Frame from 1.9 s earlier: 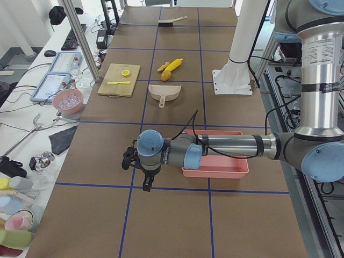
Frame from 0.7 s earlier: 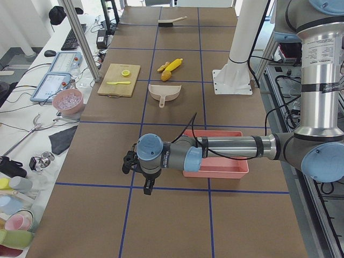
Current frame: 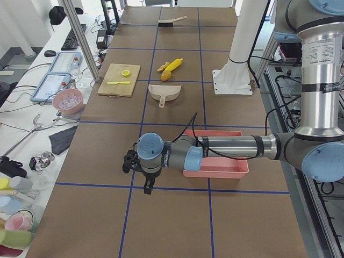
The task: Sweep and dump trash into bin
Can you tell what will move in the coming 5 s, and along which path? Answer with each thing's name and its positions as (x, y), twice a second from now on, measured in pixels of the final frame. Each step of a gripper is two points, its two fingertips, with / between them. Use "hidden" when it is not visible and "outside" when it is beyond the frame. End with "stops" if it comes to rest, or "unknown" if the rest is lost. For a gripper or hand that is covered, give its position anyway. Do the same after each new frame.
hand brush with black bristles: (169, 22) (169, 22) (169, 22) (169, 22) (169, 22) (169, 22) (169, 22) (168, 22) (168, 23) (163, 21) (162, 19)
robot's left gripper: (150, 189)/(155, 170) (151, 189)/(156, 170) (151, 189)/(156, 170) (151, 189)/(156, 170) (150, 188)/(155, 169) (140, 173)/(147, 155) (129, 136)/(138, 121) (132, 109)/(143, 99) (138, 104)/(151, 97) (143, 96)/(157, 92) (152, 91)/(166, 90)
robot's right gripper: (177, 7)/(176, 2) (180, 9)/(180, 4) (184, 13)/(184, 8) (183, 19)/(182, 14) (179, 20)/(178, 16) (178, 21)/(178, 16) (181, 23)/(181, 19) (181, 23)/(181, 21) (180, 23)/(180, 22) (176, 23)/(176, 22) (175, 20)/(174, 19)

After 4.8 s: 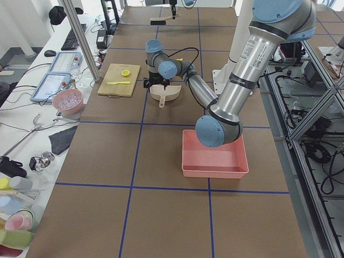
hand brush with black bristles: (161, 20) (164, 17) (166, 15) (169, 15) (171, 18) (174, 25) (173, 37) (173, 43) (174, 44) (174, 46) (175, 48)
robot's left gripper: (150, 92)/(164, 90) (155, 93)/(169, 93) (160, 99)/(173, 99) (160, 103)/(173, 103) (159, 106)/(171, 106) (162, 107)/(167, 107) (161, 105)/(165, 105) (161, 98)/(165, 98) (162, 98)/(166, 98) stops
robot's right gripper: (174, 21)/(174, 20) (177, 17)/(177, 16) (178, 15)/(178, 14) (180, 15)/(180, 14) (187, 14)/(186, 14) (190, 21)/(190, 21) (187, 36)/(187, 36) (186, 41)/(186, 41) (187, 41)/(187, 41) (186, 45)/(186, 45) (187, 46)/(187, 46)

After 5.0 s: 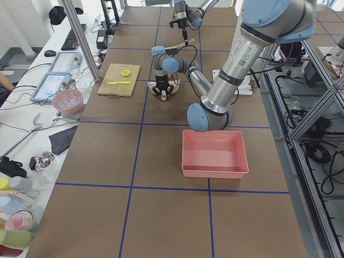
hand brush with black bristles: (175, 48) (177, 49) (180, 51) (181, 55) (182, 60) (180, 58) (177, 55) (174, 53) (174, 52) (176, 54) (178, 58)
robot's right gripper: (187, 46)/(187, 46) (190, 45)/(190, 45) (194, 48)/(194, 48) (196, 53)/(196, 53) (195, 57)/(195, 57) (193, 62)/(194, 62) (189, 57)/(189, 57) (185, 50)/(186, 50) (186, 49)/(186, 49) (190, 50)/(190, 50) (191, 55)/(191, 54)

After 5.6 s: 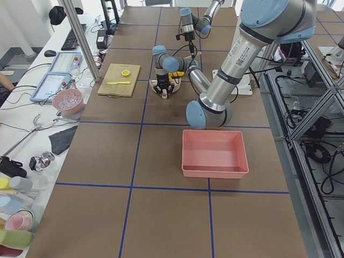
hand brush with black bristles: (182, 63) (182, 65) (182, 68) (181, 66) (175, 56) (181, 55) (184, 58) (186, 62) (187, 66) (185, 69) (183, 72)
yellow toy corn: (173, 74) (173, 74) (173, 75) (171, 75) (166, 74) (166, 74) (166, 74) (166, 75) (165, 75) (165, 77) (164, 80)
robot's right gripper: (194, 59)/(193, 59) (195, 61)/(195, 61) (195, 65)/(195, 65) (193, 64)/(193, 64) (189, 54)/(189, 53) (194, 51)/(194, 50) (201, 55)/(201, 55) (201, 60)/(201, 59) (200, 64)/(200, 63) (198, 66)/(198, 65) (195, 69)/(196, 68)

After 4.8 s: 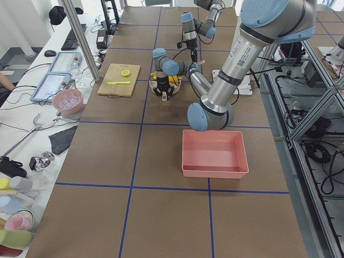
hand brush with black bristles: (184, 71) (183, 73) (176, 68) (169, 61) (165, 59) (163, 62) (163, 64) (164, 65) (166, 67) (168, 70) (169, 70)
yellow toy corn: (165, 78) (163, 82) stops
robot's right gripper: (196, 68)/(197, 67) (195, 70)/(195, 69) (192, 67)/(192, 67) (183, 57)/(183, 56) (178, 54)/(178, 54) (178, 57)/(177, 56) (178, 60)/(177, 60) (178, 62)/(178, 61) (181, 65)/(180, 64) (183, 67)/(182, 67) (184, 69)/(183, 68)

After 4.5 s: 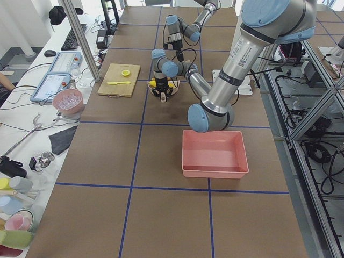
beige dustpan: (163, 89) (163, 89) (163, 89) (163, 88) (162, 88) (161, 87) (155, 85) (143, 82) (134, 82) (126, 83) (120, 85)
hand brush with black bristles: (168, 70) (169, 70) (171, 70) (165, 62) (158, 52) (151, 42) (144, 25) (156, 24) (166, 24) (172, 24) (176, 26)
yellow toy corn: (161, 84) (161, 84) (161, 84) (161, 84) (160, 83) (159, 83) (154, 79) (142, 76) (132, 76) (123, 77) (116, 78)
brown toy potato: (166, 87) (166, 87) (166, 87) (166, 87) (165, 87) (165, 87) hidden (141, 82) (137, 83) (130, 84) (125, 85)
tan toy ginger root: (159, 79) (159, 79) (159, 79) (158, 79) (158, 78) (157, 77) (152, 73) (140, 70) (129, 68) (121, 68) (114, 69)
robot's left gripper: (162, 102)/(166, 101) (162, 101)/(166, 101) (162, 102)/(166, 101) (162, 102)/(166, 102) (161, 103)/(165, 103) (159, 102)/(163, 102) (155, 100)/(159, 100) (148, 98)/(153, 97) (144, 98)/(148, 96) (139, 100)/(144, 98) (136, 102)/(140, 100)
robot's right gripper: (183, 67)/(182, 67) (184, 69)/(183, 68) (184, 69)/(184, 69) (185, 67)/(184, 67) (181, 60)/(181, 59) (165, 41)/(165, 40) (158, 26)/(159, 25) (169, 25)/(169, 23) (182, 23)/(182, 22) (186, 23)/(186, 22) (189, 24)/(189, 23)

